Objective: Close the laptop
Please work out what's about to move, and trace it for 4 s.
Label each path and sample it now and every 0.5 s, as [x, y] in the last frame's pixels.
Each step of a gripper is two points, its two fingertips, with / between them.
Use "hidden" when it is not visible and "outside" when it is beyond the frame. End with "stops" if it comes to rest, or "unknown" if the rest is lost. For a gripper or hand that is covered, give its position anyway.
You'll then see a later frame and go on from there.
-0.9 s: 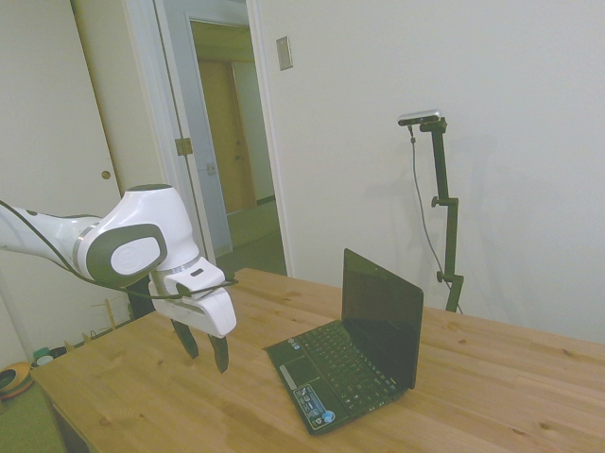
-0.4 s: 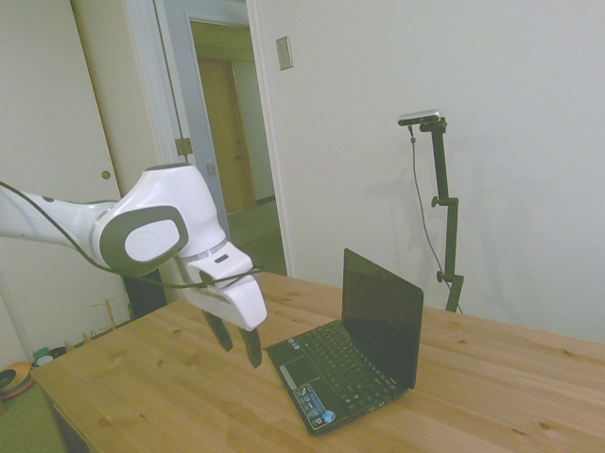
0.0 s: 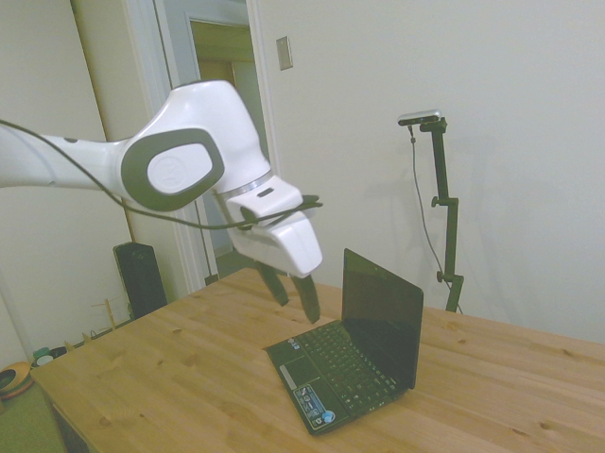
black laptop: [354, 348] [354, 348] [354, 348] [354, 348] [354, 348] [354, 348] [353, 348] [347, 352] [334, 368]
gripper: [320, 314]/[292, 299] [418, 270]/[381, 258] [456, 259]/[418, 250] [447, 259]/[412, 250] [447, 271]/[418, 263] [441, 272]/[430, 269] [401, 272]/[401, 272] [356, 272]/[356, 272] [315, 304]/[315, 304]

